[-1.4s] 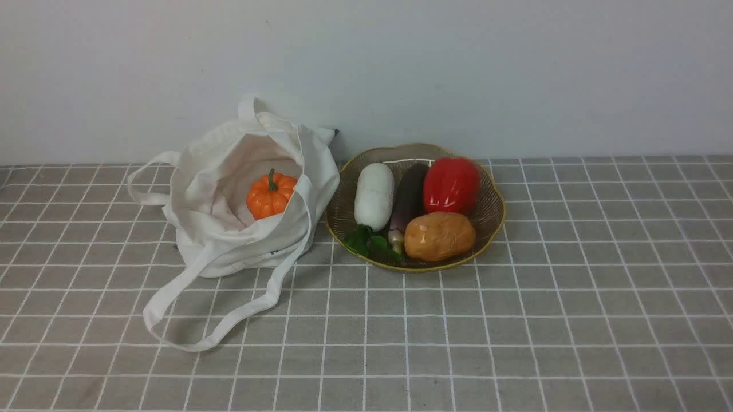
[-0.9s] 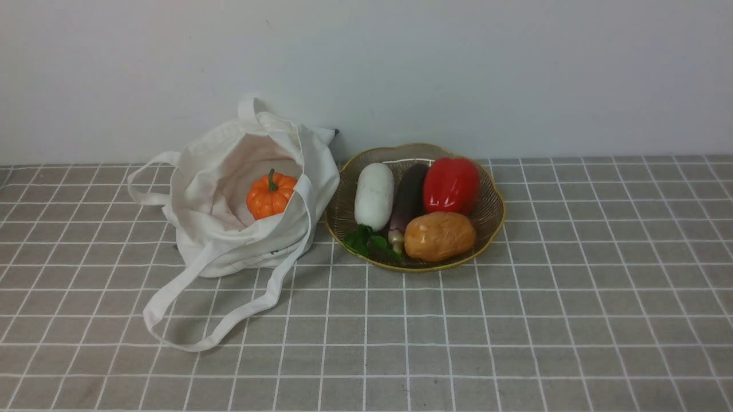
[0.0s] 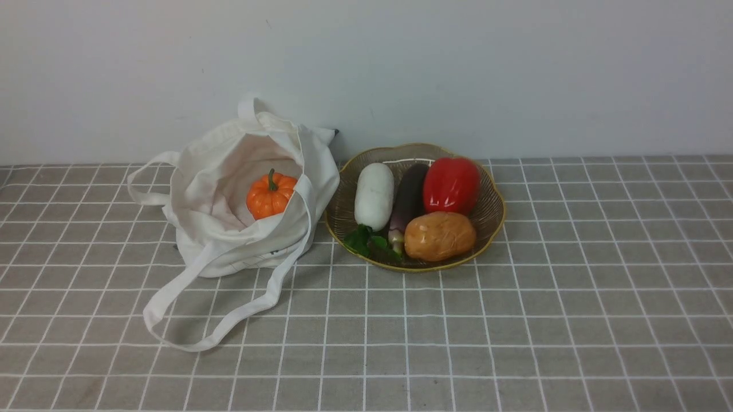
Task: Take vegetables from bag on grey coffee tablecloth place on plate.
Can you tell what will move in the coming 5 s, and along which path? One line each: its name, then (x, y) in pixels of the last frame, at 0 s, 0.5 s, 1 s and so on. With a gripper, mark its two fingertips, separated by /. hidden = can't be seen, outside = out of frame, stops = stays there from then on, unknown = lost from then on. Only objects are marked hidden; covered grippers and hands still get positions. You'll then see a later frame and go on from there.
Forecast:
small orange pumpkin: (273, 196) (273, 196) (273, 196) (273, 196) (273, 196) (273, 196) (273, 196) (276, 195) (233, 192) (218, 178) (375, 157)
robot's left gripper: outside outside (110, 411)/(110, 411) (133, 358)/(133, 358) (194, 225)/(198, 225) (236, 194)/(272, 194) (244, 187)/(289, 191) (263, 191)/(304, 193) (236, 191)/(276, 201) (174, 163)/(220, 181) (372, 140)/(414, 139)

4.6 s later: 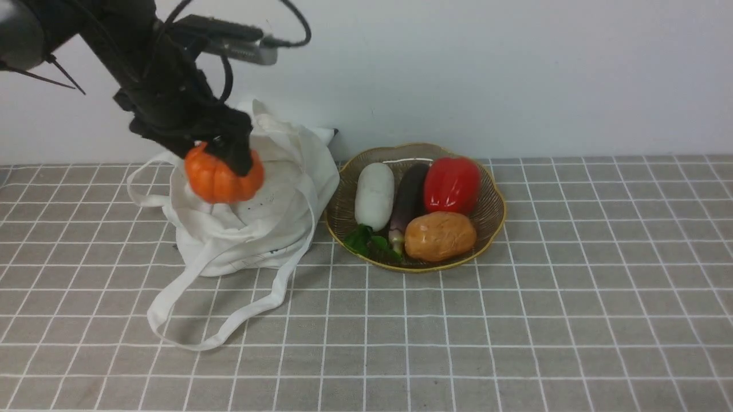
small orange pumpkin: (223, 172) (412, 153) (421, 172) (416, 181) (410, 190) stops
robot's left gripper: (195, 155)/(242, 169) (384, 143)/(425, 143) (397, 163)/(440, 166) (383, 144)/(429, 148) (330, 114)/(330, 114) (208, 237)/(208, 237) (176, 330)/(176, 330) (176, 352)/(176, 352) (69, 395)/(69, 395) outside outside

